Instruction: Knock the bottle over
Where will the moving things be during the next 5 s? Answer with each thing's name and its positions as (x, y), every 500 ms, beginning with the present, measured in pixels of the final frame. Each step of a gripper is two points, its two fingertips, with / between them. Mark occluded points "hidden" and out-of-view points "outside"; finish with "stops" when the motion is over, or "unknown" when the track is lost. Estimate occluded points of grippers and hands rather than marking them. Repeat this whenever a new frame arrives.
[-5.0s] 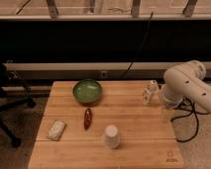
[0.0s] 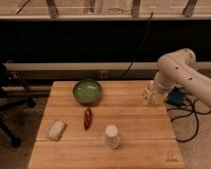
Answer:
robot's right gripper: (155, 104)/(152, 91) (153, 99)/(152, 95) (153, 98)/(152, 94) (153, 98)/(152, 93) (153, 98)/(152, 93) (152, 98)/(151, 93) (152, 98)/(151, 93) (152, 97)/(151, 93) (148, 95)/(147, 91) (147, 90)/(146, 86) (151, 87)/(150, 83)

